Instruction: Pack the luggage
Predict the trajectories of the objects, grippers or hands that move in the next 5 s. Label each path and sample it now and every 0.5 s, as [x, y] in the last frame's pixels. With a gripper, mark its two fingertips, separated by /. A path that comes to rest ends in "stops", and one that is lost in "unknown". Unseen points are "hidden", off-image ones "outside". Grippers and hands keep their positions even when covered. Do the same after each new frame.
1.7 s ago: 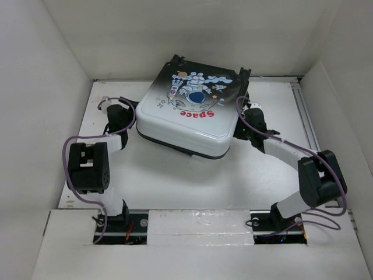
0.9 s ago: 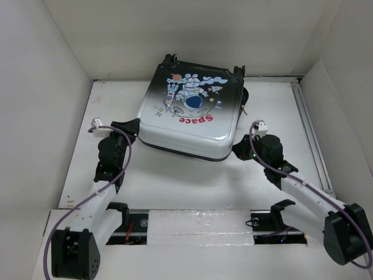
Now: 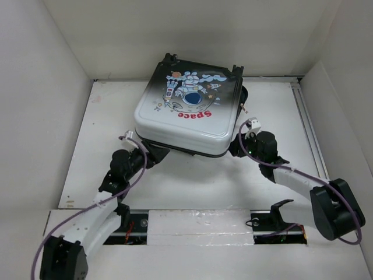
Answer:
black and white space-print suitcase: [190, 107] [189, 106] [189, 104] [191, 102] [190, 101] [188, 102] [187, 102] [189, 102] [211, 114] [221, 121] [221, 122]
robot's left gripper: [159, 153]/[168, 149] [181, 148]/[195, 147] [185, 146]/[199, 144] [180, 139]/[194, 136] [185, 139]/[199, 138] [130, 114]/[147, 101] [123, 111]/[129, 95] [127, 111]/[133, 95] [157, 125]/[166, 112] [157, 138]/[167, 127] [152, 133]/[164, 123]
robot's right gripper: [225, 145]/[230, 143] [223, 143]/[226, 141] [223, 143]/[223, 143] [221, 156]/[221, 156] [198, 154]/[198, 154] [193, 156]/[193, 156] [193, 159]/[193, 159] [176, 152]/[176, 152] [173, 156]/[173, 156] [164, 174]/[170, 167] [263, 104]/[263, 104]

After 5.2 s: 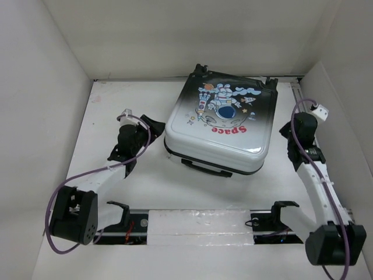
black and white space-print suitcase: [221, 122] [215, 121] [210, 120] [206, 119] [206, 119] [206, 119] [205, 118] [199, 113] [196, 111] stops
robot's left gripper: [154, 132]/[165, 124] [159, 133]/[166, 129] [179, 154]/[188, 151] [147, 126]/[163, 114] [131, 105]/[139, 89] [148, 101]/[152, 86] [150, 94]/[150, 84] [137, 104]/[137, 94] [133, 105]/[135, 95] stops
robot's right gripper: [287, 124]/[287, 124] [260, 108]/[260, 108] [246, 80]/[250, 81] [240, 66]/[251, 66] [224, 143]/[226, 142] [225, 161]/[233, 159] [232, 158]/[239, 158] [233, 141]/[239, 142] [229, 156]/[234, 154] [213, 167]/[218, 164] [210, 169]/[215, 165]

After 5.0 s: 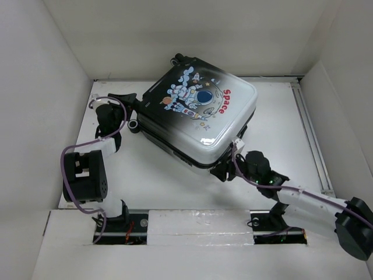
black and white space-print suitcase: [195, 111] [195, 111] [194, 112] [192, 115] [203, 108] [205, 107] [209, 106] stops
robot's left gripper: [132, 105]/[135, 94] [132, 105]/[135, 94] [131, 104]/[133, 94] [129, 106]/[131, 95] [137, 113]/[139, 103] [142, 115]/[145, 106] [165, 123]/[166, 122] [145, 117]/[153, 103] [152, 118]/[156, 104] [157, 112]/[156, 103] [157, 111]/[156, 102]
robot's right gripper: [210, 171]/[215, 167] [210, 165]/[216, 161] [208, 167]/[208, 167] [198, 175]/[198, 175] [228, 159]/[228, 159] [219, 164]/[219, 164] [227, 158]/[227, 158] [237, 158]/[237, 158] [235, 158]/[235, 158] [226, 159]/[234, 158] [228, 156]/[234, 156]

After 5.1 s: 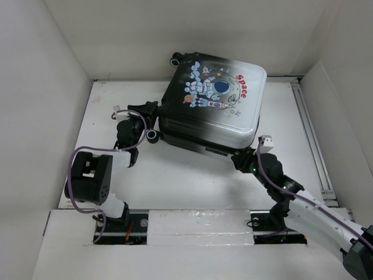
black and white space-print suitcase: [210, 105] [210, 105] [210, 105] [209, 104] [208, 103] [204, 101] [214, 106] [221, 108] [248, 115] [244, 118] [244, 118]
robot's left gripper: [156, 111]/[156, 102] [155, 111]/[156, 102] [155, 111]/[156, 102] [154, 111]/[155, 102] [154, 111]/[155, 102] [151, 112]/[152, 103] [164, 120]/[166, 112] [170, 122]/[173, 113] [195, 141]/[200, 135] [170, 110]/[180, 99] [181, 97]/[185, 83]
robot's right gripper: [232, 156]/[237, 156] [235, 156]/[244, 157] [229, 156]/[242, 157] [231, 154]/[237, 154] [230, 153]/[231, 153] [220, 150]/[221, 150] [218, 154]/[220, 154] [204, 156]/[205, 156] [171, 162]/[171, 162] [216, 150]/[216, 149] [219, 158]/[222, 156]

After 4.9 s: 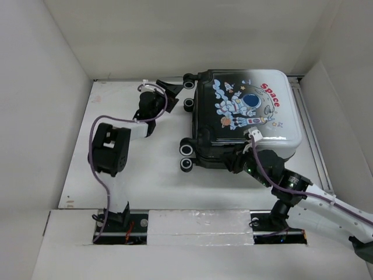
black and white space-print suitcase: [244, 118] [244, 118] [244, 118] [241, 112] [238, 106] [238, 106] [239, 106] [239, 108] [233, 115] [209, 112] [200, 110]
robot's left gripper: [178, 99]/[184, 85] [187, 79]/[189, 66] [196, 76]/[196, 67] [169, 84]/[169, 83] [164, 91]/[164, 83] [181, 71]/[186, 59] [190, 68]/[193, 57] [190, 67]/[190, 61] [172, 87]/[171, 81] [140, 93]/[143, 86] [131, 100]/[136, 92]
robot's right gripper: [220, 155]/[223, 153] [218, 161]/[221, 159] [224, 159]/[229, 157] [228, 154]/[235, 153] [228, 141]/[234, 139] [229, 154]/[236, 151] [225, 159]/[232, 156] [227, 159]/[234, 156] [232, 155]/[240, 153] [215, 149]/[222, 146] [225, 141]/[233, 139]

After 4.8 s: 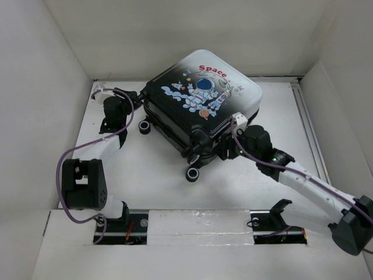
black and white space-print suitcase: [199, 110] [202, 109] [205, 109] [207, 109] [207, 110] [206, 109] [203, 108] [200, 108] [199, 105] [201, 97] [208, 94]
robot's left gripper: [129, 100]/[135, 92] [134, 100]/[140, 93] [137, 98]/[142, 91] [138, 97]/[143, 90] [138, 97]/[143, 89] [134, 98]/[139, 90] [135, 101]/[140, 93] [130, 105]/[134, 98] [135, 110]/[139, 103] [142, 111]/[147, 104] [151, 116]/[156, 109]
robot's right gripper: [213, 148]/[221, 144] [242, 139]/[251, 140] [235, 137]/[242, 136] [236, 137]/[239, 136] [234, 144]/[234, 144] [227, 145]/[227, 145] [221, 148]/[221, 148] [224, 146]/[224, 146] [210, 170]/[210, 170] [227, 135]/[227, 135] [226, 141]/[226, 141]

